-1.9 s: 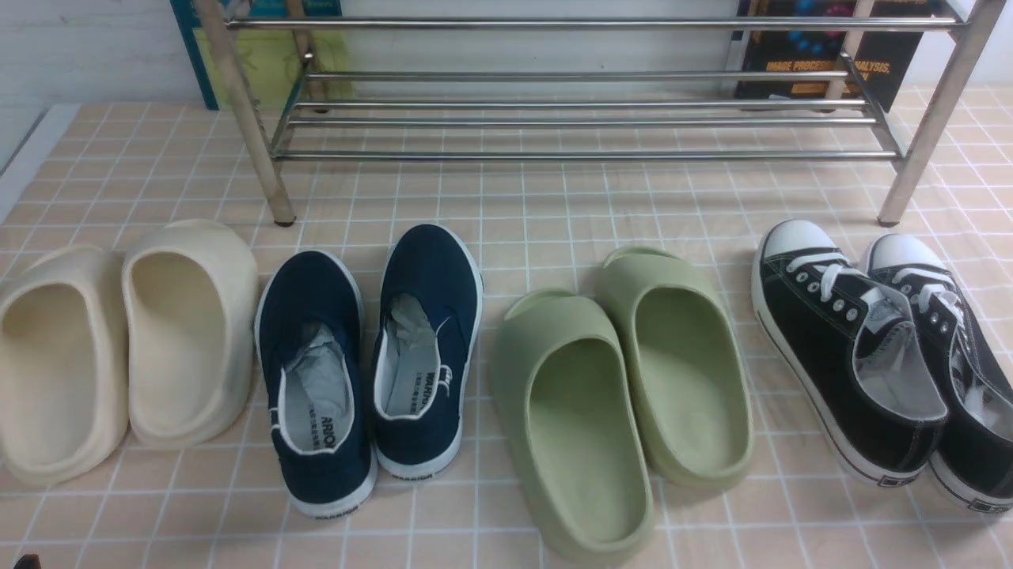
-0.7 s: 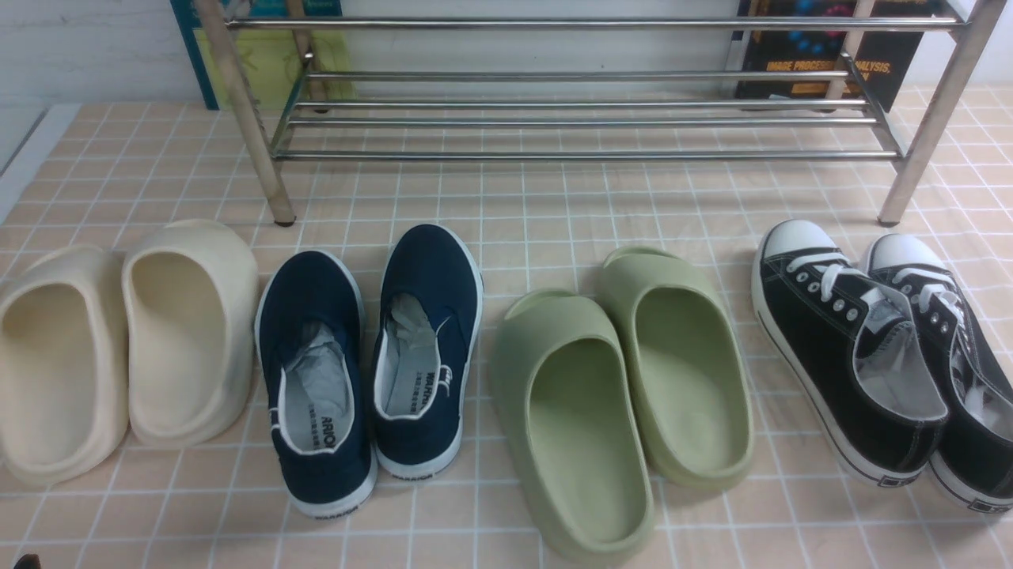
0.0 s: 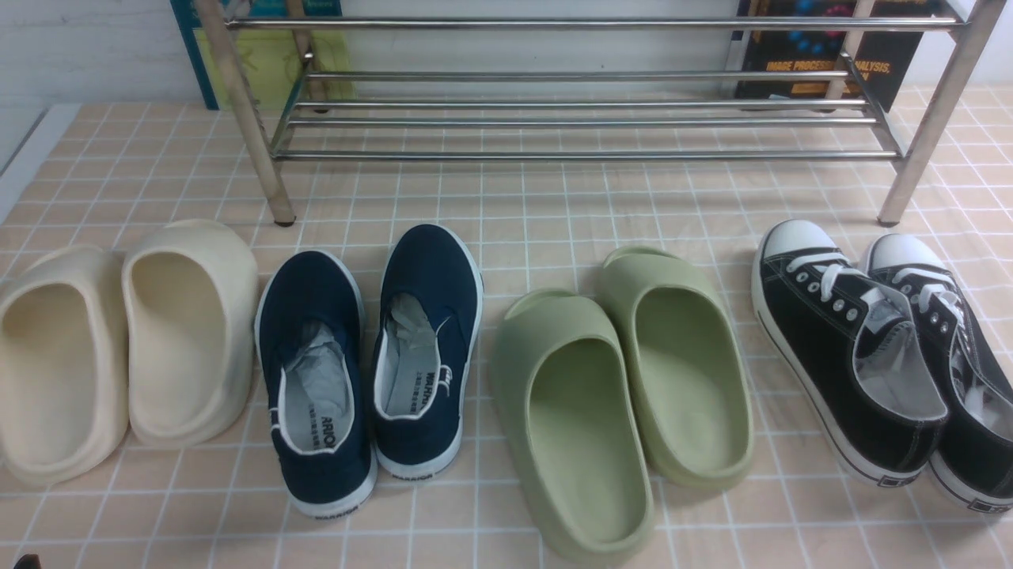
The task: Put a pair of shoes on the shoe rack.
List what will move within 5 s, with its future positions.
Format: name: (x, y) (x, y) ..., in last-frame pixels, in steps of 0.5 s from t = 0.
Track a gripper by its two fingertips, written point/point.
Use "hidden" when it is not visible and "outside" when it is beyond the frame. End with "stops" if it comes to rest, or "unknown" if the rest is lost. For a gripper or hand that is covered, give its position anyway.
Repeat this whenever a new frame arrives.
navy slip-on shoe: (315, 384) (315, 384) (315, 384) (315, 384) (315, 384) (315, 384) (319, 382) (338, 283) (381, 213) (401, 154) (404, 124)
robot's left gripper: outside outside/(14, 566) (13, 529)/(25, 505) outside outside (177, 403)/(251, 411) (297, 435)/(348, 432) (305, 311)/(310, 311) (375, 228)/(380, 228) (389, 149)/(393, 148) (398, 112)/(421, 107)

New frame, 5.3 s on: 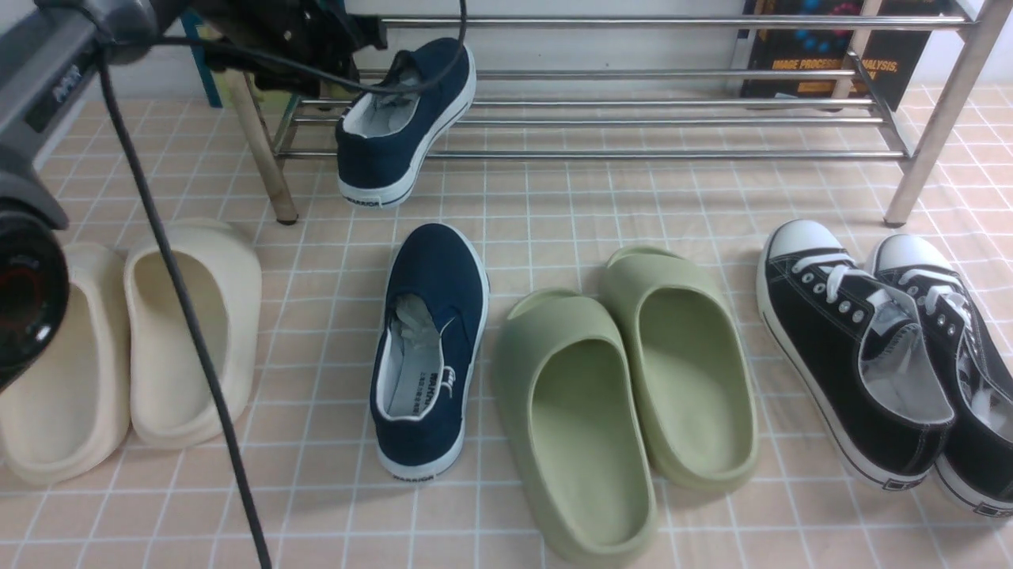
navy slip-on shoe: (404, 123) (404, 123) (406, 113) (409, 99) (407, 99) (404, 101) stops
navy slip-on shoe: (426, 351) (426, 351) (426, 351) (426, 351) (426, 351) (426, 351) (426, 351) (426, 351) (456, 274) (495, 179) (491, 139)
robot's left gripper: (368, 72)/(404, 67) (329, 167)/(329, 167) (398, 204)/(398, 204) (451, 165)/(452, 165) (425, 139)/(427, 139) outside (358, 324)/(364, 326) (380, 379)/(436, 388) (428, 331)/(431, 332) (505, 179)/(508, 179) (494, 111)/(500, 109)

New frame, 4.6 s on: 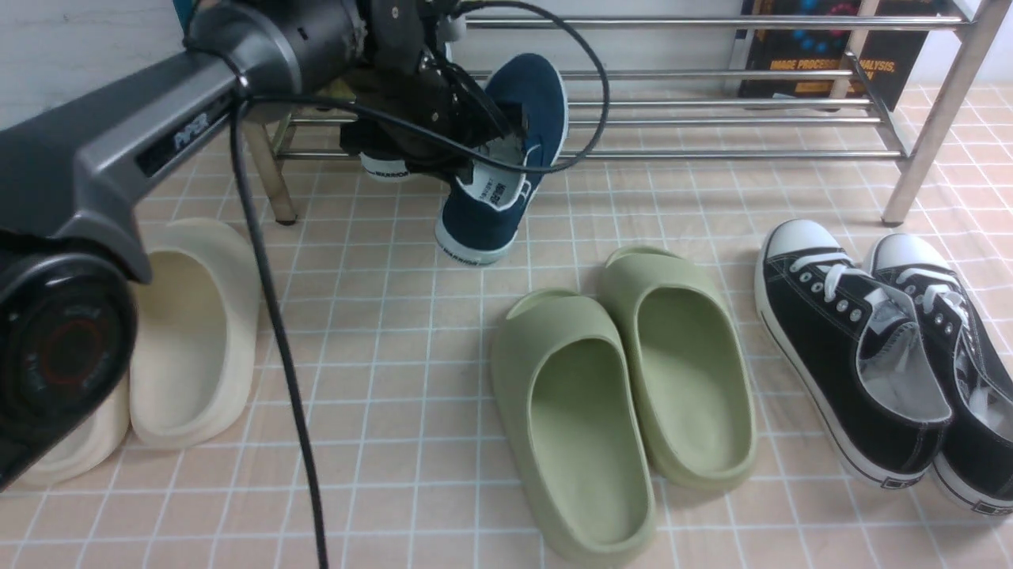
navy slip-on shoe: (503, 160) (488, 134) (475, 114) (476, 110) (482, 92) (481, 96) stops
robot's left gripper: (513, 163)/(517, 162) (492, 106)/(504, 103) (405, 63)/(447, 67) (484, 219)/(485, 219) (512, 149)/(513, 149) outside outside outside outside outside outside

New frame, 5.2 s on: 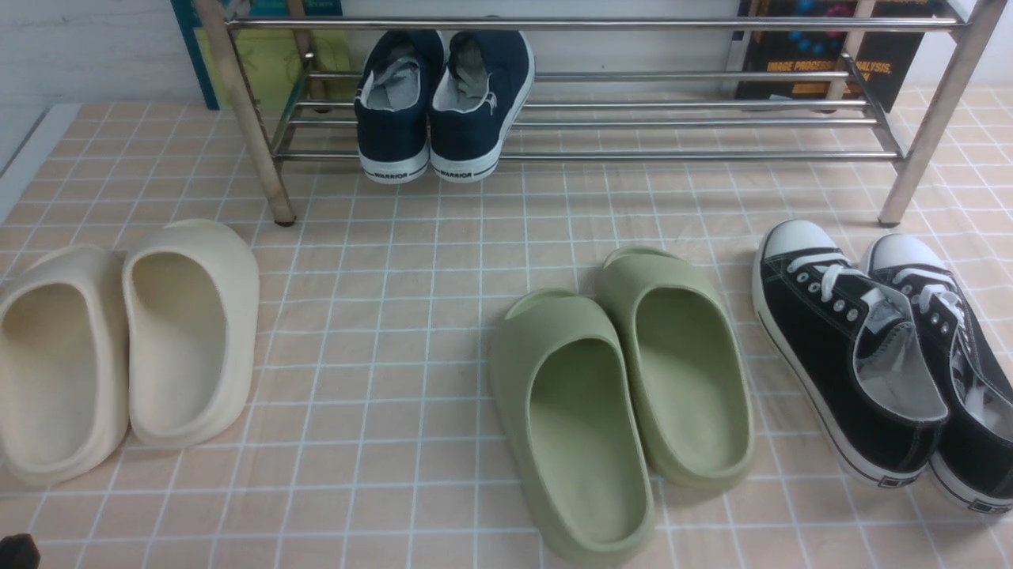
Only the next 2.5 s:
robot's left gripper: (5, 541)/(8, 540) (22, 567)/(26, 567) stops

